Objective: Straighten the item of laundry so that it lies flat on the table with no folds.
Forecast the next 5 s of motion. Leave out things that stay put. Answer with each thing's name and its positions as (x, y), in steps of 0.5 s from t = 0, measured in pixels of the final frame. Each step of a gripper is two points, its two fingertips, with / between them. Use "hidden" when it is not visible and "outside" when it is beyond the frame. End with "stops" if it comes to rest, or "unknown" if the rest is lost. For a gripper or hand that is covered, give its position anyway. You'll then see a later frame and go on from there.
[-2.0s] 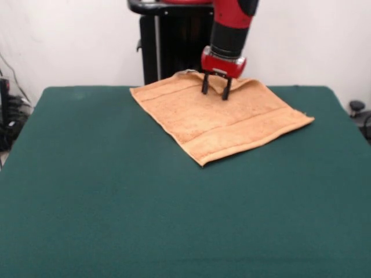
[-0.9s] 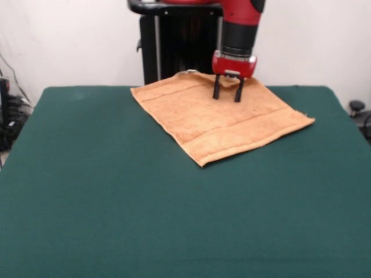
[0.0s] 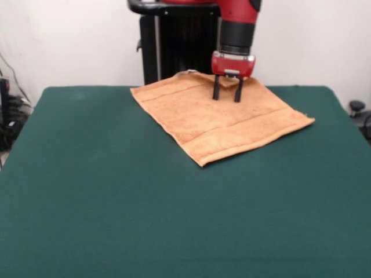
gripper: (234, 103)/(218, 101) (234, 103)/(218, 101) (234, 104)/(218, 103) (234, 108)/(218, 106) (234, 108)/(218, 106) (234, 108)/(218, 106) (235, 108)/(218, 106) (234, 109)/(218, 108) (234, 109)/(217, 107) (234, 104)/(218, 102) (238, 96)/(222, 94)

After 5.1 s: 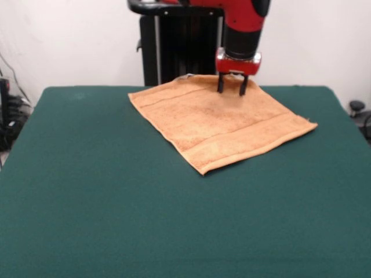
gripper: (238, 96)/(222, 94) (239, 96)/(223, 93) (241, 72)/(225, 69) (242, 59)/(226, 57) (242, 59)/(227, 57) (242, 59)/(227, 57) (244, 81)/(230, 80) (246, 91)/(232, 90) (247, 86)/(233, 85) (244, 65)/(230, 63) (241, 63)/(226, 61)

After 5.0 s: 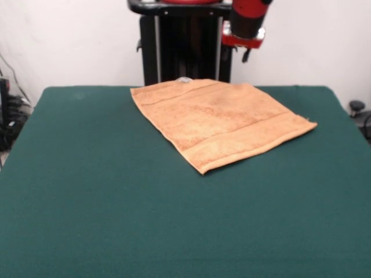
gripper: (241, 63)/(226, 61) (242, 63)/(227, 61) (243, 67)/(228, 65) (244, 75)/(228, 72) (245, 84)/(229, 82) (236, 104)/(220, 101) (236, 105)/(219, 103) stops

